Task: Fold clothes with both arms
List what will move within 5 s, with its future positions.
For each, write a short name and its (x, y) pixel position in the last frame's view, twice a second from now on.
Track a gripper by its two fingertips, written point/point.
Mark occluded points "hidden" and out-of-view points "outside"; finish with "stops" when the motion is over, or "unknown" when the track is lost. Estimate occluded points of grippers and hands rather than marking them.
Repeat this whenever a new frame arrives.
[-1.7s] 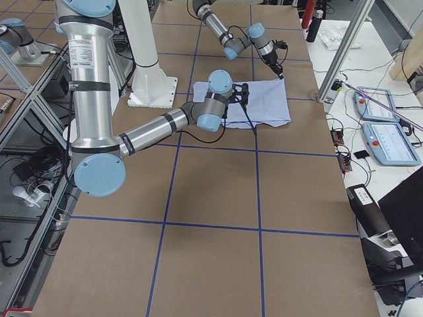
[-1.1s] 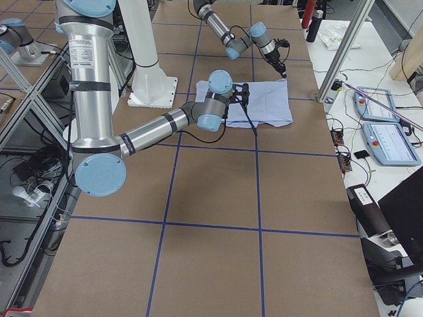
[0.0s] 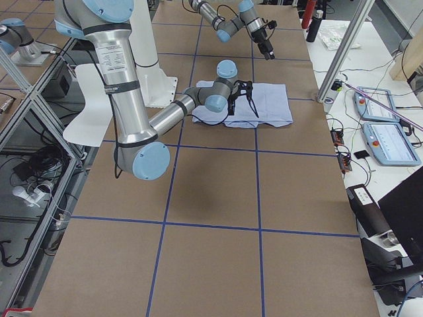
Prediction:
robot's left gripper: (268, 61)/(273, 60) (266, 59)/(271, 58) (266, 59)/(270, 58) (266, 60)/(270, 59) (265, 59)/(270, 58) (265, 60)/(270, 58) (265, 60)/(269, 58) (263, 60)/(267, 59) (239, 62)/(243, 63) (213, 73)/(218, 75) (199, 80)/(204, 83)
robot's right gripper: (233, 99)/(232, 114) (231, 106)/(233, 118) (228, 115)/(231, 125) (229, 116)/(231, 127) (231, 118)/(234, 129) (234, 121)/(237, 131) (235, 122)/(238, 133) (233, 115)/(237, 126) (225, 97)/(227, 109) (216, 85)/(217, 99) (213, 82)/(213, 96)

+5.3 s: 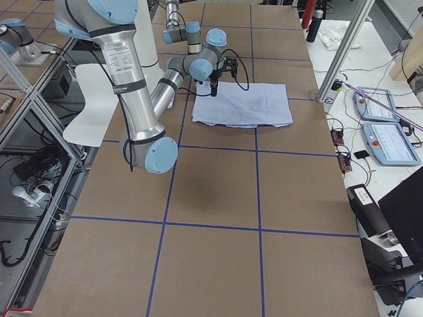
robot's right gripper: (213, 82)/(213, 96) (213, 82)/(213, 96) (213, 83)/(213, 97) (213, 83)/(213, 97) (213, 83)/(214, 97) (213, 84)/(211, 98) (207, 89)/(203, 101) (202, 101)/(197, 112) (201, 106)/(193, 115) (205, 106)/(195, 114) (204, 109)/(194, 118)

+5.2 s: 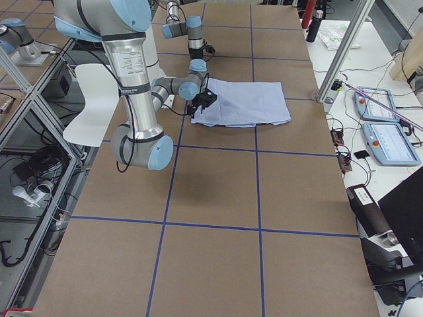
light blue shirt: (239, 103) (239, 103) (239, 103) (239, 103) (239, 103) (238, 104) (238, 104) (236, 103) (235, 101) (229, 99) (224, 98)
robot's left gripper: (199, 81)/(199, 81) (199, 81)/(199, 81) (199, 81)/(199, 81) (199, 81)/(199, 81) (199, 81)/(199, 81) (199, 81)/(200, 81) (200, 81)/(200, 81) (199, 80)/(199, 80) (194, 74)/(194, 74) (186, 68)/(186, 68) (182, 60)/(182, 60)
robot's right gripper: (202, 110)/(193, 118) (199, 111)/(189, 119) (197, 112)/(188, 120) (196, 113)/(187, 121) (195, 113)/(188, 119) (194, 114)/(190, 118) (194, 115)/(193, 116) (196, 111)/(195, 111) (195, 102)/(194, 103) (183, 89)/(182, 90) (179, 82)/(179, 83)

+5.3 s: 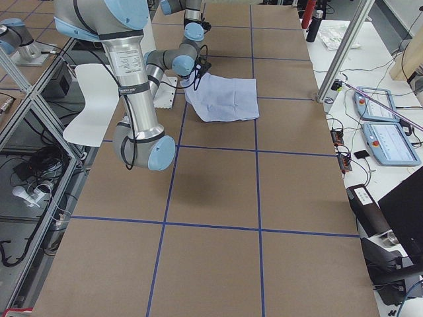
light blue shirt: (221, 96) (224, 96) (228, 97) (230, 97) (233, 97) (235, 97) (237, 97) (239, 97) (240, 98) stops
robot's left gripper: (188, 57)/(188, 57) (204, 53)/(204, 53) (216, 53)/(216, 53) (218, 52)/(218, 52) (230, 58)/(230, 58) (236, 60)/(237, 60) (240, 64)/(240, 64) (248, 69)/(248, 69) (253, 73)/(253, 73) (256, 76)/(256, 76) (255, 74)/(259, 75)
robot's right gripper: (187, 79)/(186, 79) (198, 77)/(197, 77) (209, 76)/(209, 77) (214, 78)/(213, 78) (224, 80)/(223, 81) (234, 83)/(234, 84) (243, 88)/(243, 89) (250, 92)/(249, 92) (256, 96)/(256, 97) (259, 100)/(259, 101) (263, 95)/(258, 103)

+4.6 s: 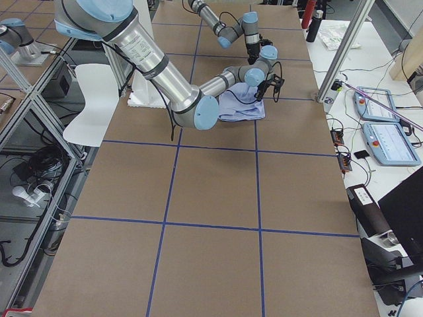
robot's left gripper: (256, 76)/(256, 76) (255, 73)/(260, 74) (259, 62)/(266, 64) (260, 56)/(268, 58) (261, 55)/(269, 57) (262, 53)/(270, 55) (263, 51)/(271, 53) (261, 41)/(267, 43) (256, 24)/(259, 27) (255, 5)/(254, 12) outside/(247, 1)
robot's right gripper: (260, 100)/(259, 102) (263, 93)/(258, 102) (256, 82)/(251, 94) (248, 82)/(247, 93) (254, 86)/(256, 96) (261, 90)/(264, 99) (267, 89)/(270, 98) (273, 78)/(276, 88) (272, 81)/(278, 91) (260, 108)/(266, 121) (247, 142)/(254, 159)

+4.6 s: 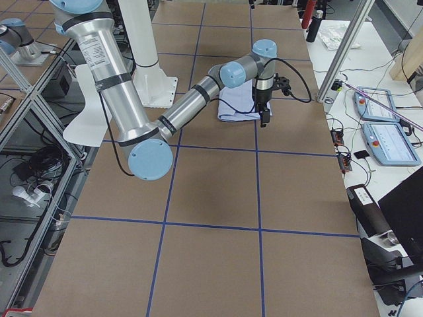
robot's left gripper: (254, 3)/(253, 10) outside outside outside outside outside outside stops
robot's right gripper: (257, 113)/(263, 127) (245, 148)/(252, 166) (241, 166)/(246, 186) (230, 180)/(231, 202) (222, 183)/(222, 206) (218, 186)/(216, 209) (207, 194)/(203, 217) (207, 195)/(204, 218) (210, 194)/(207, 217) stops

